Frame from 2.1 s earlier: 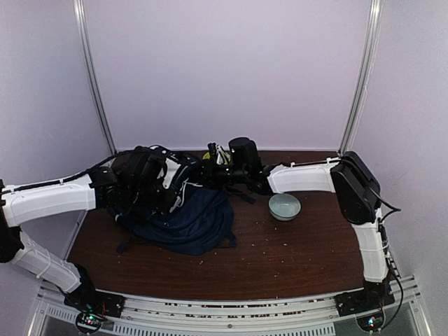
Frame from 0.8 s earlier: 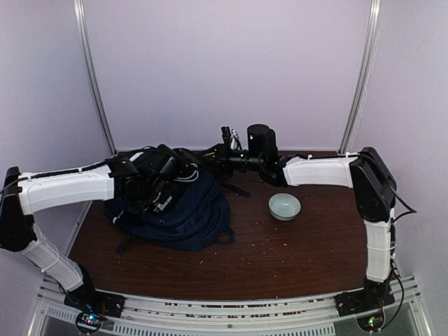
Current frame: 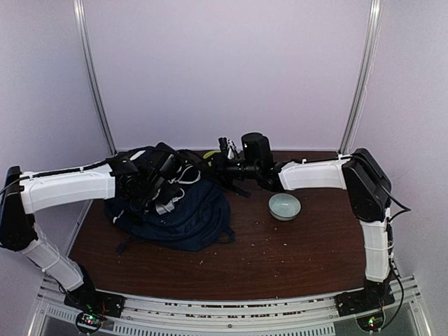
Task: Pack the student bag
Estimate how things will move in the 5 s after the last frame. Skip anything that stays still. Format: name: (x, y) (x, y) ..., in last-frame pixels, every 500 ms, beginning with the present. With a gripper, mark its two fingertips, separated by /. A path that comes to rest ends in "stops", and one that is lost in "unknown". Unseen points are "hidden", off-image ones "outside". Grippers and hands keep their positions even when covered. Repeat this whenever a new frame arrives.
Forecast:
white charger with cable: (168, 201) (167, 203) (167, 199) (168, 198) (169, 199) (170, 202) (171, 205) (171, 197) (171, 188) (176, 181) (180, 182)
robot's left gripper: (158, 176)/(172, 187) (177, 172)/(196, 196) (134, 164)/(155, 175) (146, 167)/(169, 180) (156, 164)/(176, 175) (156, 168)/(173, 177) (144, 200)/(158, 210) (148, 203)/(163, 219) (158, 196)/(160, 198) (166, 190)/(167, 192) (172, 190)/(173, 192)
robot's right gripper: (195, 167)/(199, 173) (188, 173)/(188, 173) (177, 166)/(177, 166) (180, 165)/(184, 168) (193, 149)/(198, 153) (193, 201)/(199, 203) (179, 204)/(182, 206) (182, 193)/(182, 193) (181, 174)/(181, 174) stops

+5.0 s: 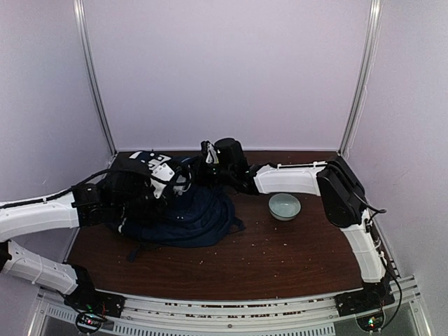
white charger with cable: (181, 182) (180, 184) (181, 184) (185, 187) (195, 185) hidden hidden hidden hidden hidden hidden
robot's left gripper: (172, 191)/(173, 192) (169, 192)/(170, 193) (170, 191)/(172, 192) (180, 194)/(181, 195) (189, 191)/(193, 194) (177, 166)/(194, 180) (127, 180)/(153, 186) (103, 209)/(126, 203) (108, 198)/(125, 193) (145, 192)/(162, 208) (165, 196)/(170, 216)
robot's right gripper: (180, 173)/(182, 174) (197, 172)/(203, 175) (197, 166)/(204, 170) (184, 177)/(184, 177) (201, 170)/(202, 170) (215, 165)/(218, 167) (208, 181)/(210, 183) (202, 181)/(205, 183) (216, 204)/(221, 204) (188, 216)/(194, 215) (190, 215)/(196, 214)

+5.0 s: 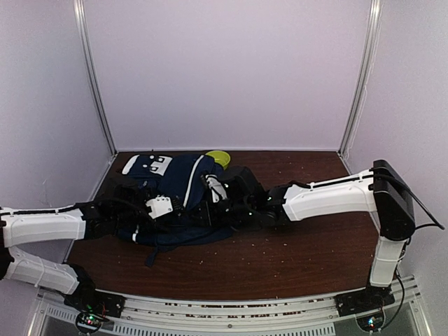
navy blue backpack: (176, 200) (179, 197) (180, 196) (181, 196) (181, 195) (180, 199) (179, 203) (178, 204) (178, 204) (181, 207) (185, 212)
robot's left gripper: (164, 195)/(169, 217) (173, 204)/(173, 205) (182, 201)/(182, 202) (185, 199)/(185, 200) (185, 199)/(185, 200) (178, 204)/(179, 204) (179, 198)/(186, 220) (212, 189)/(220, 211) (211, 203)/(215, 211) (203, 216)/(203, 217) (190, 224)/(191, 225)
robot's right gripper: (190, 216)/(196, 215) (198, 217)/(204, 216) (192, 202)/(199, 201) (188, 201)/(195, 200) (197, 200)/(197, 200) (224, 195)/(224, 195) (226, 200)/(226, 200) (227, 200)/(227, 200) (227, 199)/(227, 199) (228, 192)/(228, 192) (231, 180)/(231, 179)

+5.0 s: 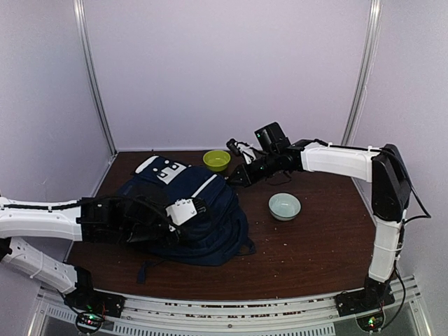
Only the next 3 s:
navy blue backpack: (185, 212) (185, 212) (174, 218) (160, 228) (161, 228) stops
robot's left gripper: (189, 223)/(190, 225) (127, 210)/(142, 214) (104, 222)/(121, 222) (134, 181)/(143, 187) (173, 220)/(179, 245) (176, 226)/(176, 228) (161, 200)/(175, 227)
robot's right gripper: (231, 180)/(231, 180) (226, 188)/(226, 188) (204, 210)/(204, 210) (187, 235)/(187, 235) (193, 229)/(193, 229) (196, 212)/(197, 212) (217, 180)/(232, 178)

